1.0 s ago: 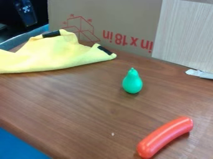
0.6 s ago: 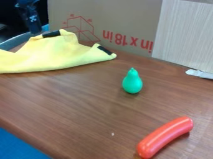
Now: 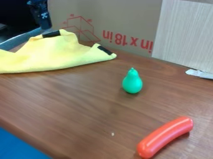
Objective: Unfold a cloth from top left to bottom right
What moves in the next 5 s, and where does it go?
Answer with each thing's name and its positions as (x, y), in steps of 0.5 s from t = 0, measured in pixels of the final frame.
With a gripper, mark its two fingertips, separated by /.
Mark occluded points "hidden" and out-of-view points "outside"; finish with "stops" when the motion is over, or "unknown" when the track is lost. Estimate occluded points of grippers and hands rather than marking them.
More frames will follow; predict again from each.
yellow cloth: (52, 55) (52, 55) (52, 55) (52, 55) (52, 55) (52, 55) (51, 55) (51, 53) (51, 57) (51, 60) (51, 62)
black robot gripper: (47, 29)/(45, 23) (48, 27)/(47, 22) (48, 30)/(47, 25) (51, 33)/(50, 28) (55, 38)/(53, 34) (54, 37)/(54, 34) (52, 36)/(52, 34) (46, 34)/(46, 31) (40, 52)/(39, 49) (35, 73)/(34, 70) (23, 82)/(24, 79)

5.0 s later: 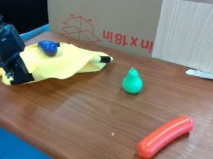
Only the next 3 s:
yellow cloth: (51, 62) (51, 69) (49, 73) (48, 74) (49, 76) (47, 80) (45, 85)
black robot gripper: (23, 82)/(24, 79) (22, 94)/(23, 90) (31, 100)/(31, 97) (24, 102)/(25, 98) (20, 108)/(22, 104) (26, 111)/(26, 105) (28, 107)/(29, 95)

